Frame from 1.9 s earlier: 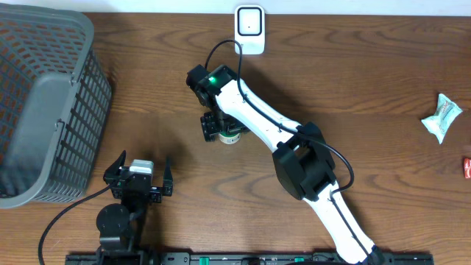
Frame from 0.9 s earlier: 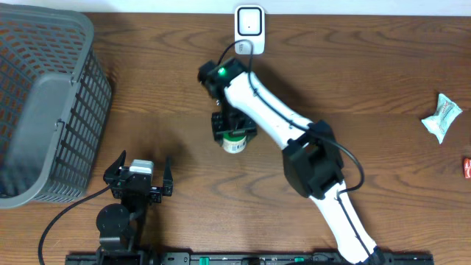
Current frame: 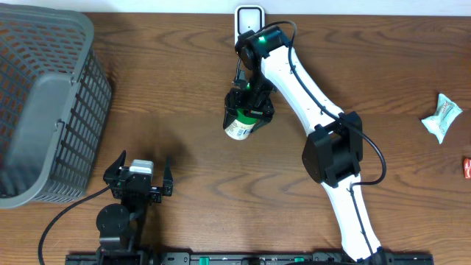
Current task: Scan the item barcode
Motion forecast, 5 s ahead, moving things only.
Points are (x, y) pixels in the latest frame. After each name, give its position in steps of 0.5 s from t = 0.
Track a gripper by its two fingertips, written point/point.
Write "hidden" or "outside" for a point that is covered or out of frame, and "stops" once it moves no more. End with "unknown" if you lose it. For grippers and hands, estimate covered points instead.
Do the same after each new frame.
white bottle with green cap: (242, 124) (242, 79) hidden hidden hidden hidden hidden (415, 85) (438, 105) (457, 116) (454, 107)
pale teal packet: (442, 118) (442, 118) (442, 118) (442, 118) (442, 118) (442, 118) (442, 118) (442, 118) hidden hidden (469, 147)
robot's right gripper: (227, 127)/(248, 130) (228, 80)/(250, 77) (227, 16)/(251, 12) (231, 3)/outside (241, 9)/(262, 4) (253, 25)/(273, 18) (362, 45)/(387, 45) (404, 82)/(426, 91) (412, 96)/(432, 107) (438, 101)/(465, 123) outside

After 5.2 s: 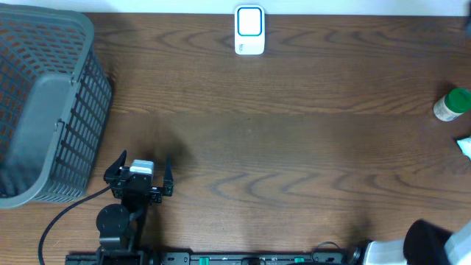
robot's left gripper: (127, 151)/(168, 157) (127, 151)/(168, 157) (127, 151)/(168, 157) (128, 150)/(168, 157) (128, 150)/(168, 157) (128, 150)/(168, 157) (128, 150)/(168, 157) (128, 150)/(168, 157) (128, 150)/(168, 157) (125, 148)/(166, 153) (120, 150)/(160, 150)
robot's right gripper: outside (407, 67)/(446, 85) (424, 81)/outside (430, 147)/outside (382, 132)/(435, 126) (362, 144)/(409, 140) (346, 145)/(386, 144) (339, 150)/(378, 150) stops

